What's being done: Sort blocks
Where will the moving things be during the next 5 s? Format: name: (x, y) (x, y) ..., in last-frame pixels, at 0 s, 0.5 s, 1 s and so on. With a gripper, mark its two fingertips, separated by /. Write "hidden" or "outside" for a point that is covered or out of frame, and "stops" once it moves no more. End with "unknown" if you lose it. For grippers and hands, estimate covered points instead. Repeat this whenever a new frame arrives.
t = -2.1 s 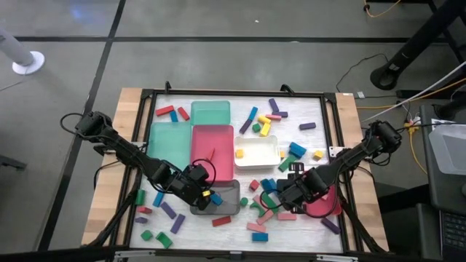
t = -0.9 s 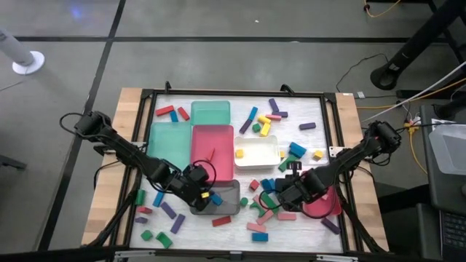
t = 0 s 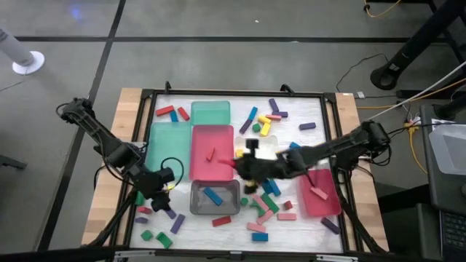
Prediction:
red rectangular block: (227, 162) (218, 149) (217, 149) (217, 152) stops
red rectangular block: (143, 210) hidden hidden hidden hidden hidden (158, 193) (176, 175) (199, 152) (204, 163) (204, 170)
robot's left gripper: (166, 205)/(169, 210) (143, 204)/(148, 210) (134, 205)/(138, 213) (138, 205)/(140, 213) (144, 204)/(145, 213) (145, 206)/(145, 208) (153, 196)/(153, 198) (183, 162)/(184, 164) (198, 147)/(200, 149) (199, 143)/(203, 148) (199, 148)/(203, 154)
robot's right gripper: (231, 164)/(231, 160) (218, 151)/(219, 147) (217, 148)/(218, 140) (217, 149)/(218, 139) (217, 149)/(218, 139) (227, 143)/(228, 133) (255, 129)/(257, 118) (263, 133)/(265, 122) (266, 146)/(268, 136) (269, 196)/(270, 185) (262, 232)/(263, 221)

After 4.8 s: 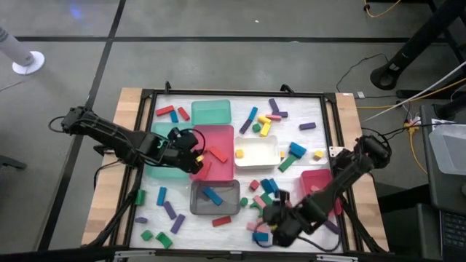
short blue block: (260, 237) (259, 237) (259, 237) (258, 237) (250, 230) (231, 208) (229, 195) stops
robot's left gripper: (199, 144)/(203, 149) (200, 152)/(203, 158) (200, 153)/(203, 159) (200, 153)/(203, 159) (200, 153)/(203, 159) (200, 154)/(203, 160) (198, 160)/(201, 166) (197, 164)/(200, 170) stops
robot's right gripper: (266, 223)/(267, 212) (262, 235)/(262, 224) (262, 241)/(262, 231) (260, 239)/(260, 231) (253, 237)/(253, 230) (231, 207)/(231, 198) (231, 203)/(230, 193) (252, 191)/(254, 182) (255, 190)/(257, 181) (254, 189)/(257, 181) (252, 182)/(256, 175)

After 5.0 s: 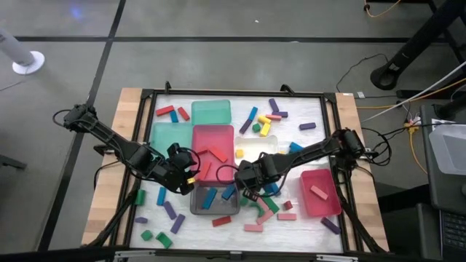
short red block: (288, 205) (288, 205) (288, 205) hidden hidden hidden hidden hidden hidden hidden (212, 146)
robot's left gripper: (197, 164)/(200, 170) (197, 164)/(200, 170) (197, 164)/(200, 170) (197, 164)/(200, 170) (197, 164)/(200, 170) (197, 164)/(200, 170) (197, 164)/(200, 171) (196, 168)/(198, 175) (194, 174)/(196, 181) (190, 181)/(191, 189) (189, 184)/(190, 191)
robot's right gripper: (252, 182)/(256, 175) (263, 190)/(267, 183) (287, 198)/(291, 190) (287, 206)/(292, 199) (287, 207)/(292, 200) (286, 208)/(290, 202) (287, 204)/(288, 202) (281, 199)/(282, 197) (248, 171)/(250, 168) (212, 148)/(213, 144) (212, 145)/(214, 142)

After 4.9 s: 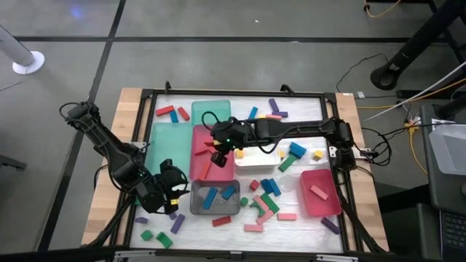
short red block: (211, 144) (214, 156) (216, 163) stops
green arch block: (164, 239) (164, 239) (164, 239) (164, 239) hidden hidden hidden hidden (175, 231) (176, 229) (194, 227)
robot's left gripper: (189, 184)/(190, 191) (187, 187)/(188, 195) (182, 202)/(182, 209) (174, 238)/(171, 246) (166, 245)/(163, 250) (169, 241)/(163, 252) (167, 239)/(160, 250) (176, 232)/(170, 243) (175, 233)/(173, 239) (175, 238)/(174, 240) (195, 235)/(195, 237)
robot's right gripper: (212, 145)/(214, 142) (212, 147)/(215, 142) (217, 158)/(220, 148) (234, 171)/(236, 162) (237, 189)/(238, 179) (244, 209)/(245, 198) (245, 223)/(245, 212) (248, 230)/(247, 218) (248, 229)/(247, 218) (252, 225)/(251, 213) (266, 213)/(266, 202)

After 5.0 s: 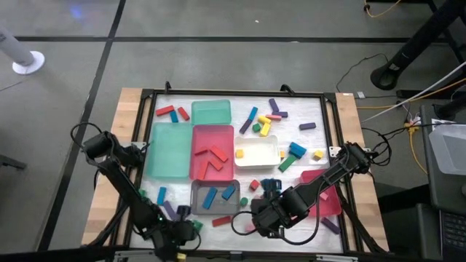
green arch block: (194, 227) (202, 186) (170, 145) hidden hidden hidden hidden hidden (173, 151) stops
robot's left gripper: (195, 235)/(195, 237) (203, 191)/(203, 193) (172, 148)/(173, 151) (168, 148)/(171, 154) (174, 152)/(178, 159) (176, 153)/(179, 160) (183, 156)/(186, 164) (185, 157)/(188, 164) (185, 157)/(188, 165) (187, 158)/(190, 166) (207, 170)/(208, 179)
robot's right gripper: (266, 213)/(266, 202) (275, 200)/(275, 190) (281, 200)/(283, 191) (286, 215)/(290, 206) (287, 223)/(289, 213) (290, 219)/(291, 212) (297, 211)/(298, 206) (311, 202)/(311, 195) (331, 196)/(330, 189) (333, 193)/(333, 187) (333, 194)/(333, 186)

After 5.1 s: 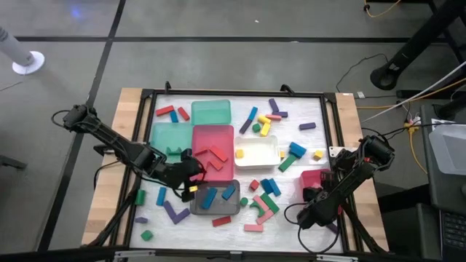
purple rectangular block: (181, 216) hidden hidden (181, 216) (181, 216) (181, 216) (182, 207) (185, 191) (191, 169) (208, 124) (214, 113)
robot's left gripper: (207, 173)/(208, 182) (209, 226)/(204, 236) (193, 231)/(190, 240) (181, 213)/(182, 222) (181, 211)/(182, 219) (181, 212)/(183, 220) (181, 213)/(182, 217) (180, 222)/(181, 226) (192, 165)/(193, 170) (208, 116)/(210, 119) (212, 104)/(215, 106)
robot's right gripper: (332, 194)/(333, 184) (333, 196)/(334, 184) (333, 201)/(334, 189) (309, 207)/(311, 193) (297, 206)/(298, 192) (297, 206)/(298, 192) (290, 196)/(292, 182) (289, 143)/(294, 128) (279, 130)/(278, 114) (280, 116)/(279, 104) (277, 124)/(276, 115)

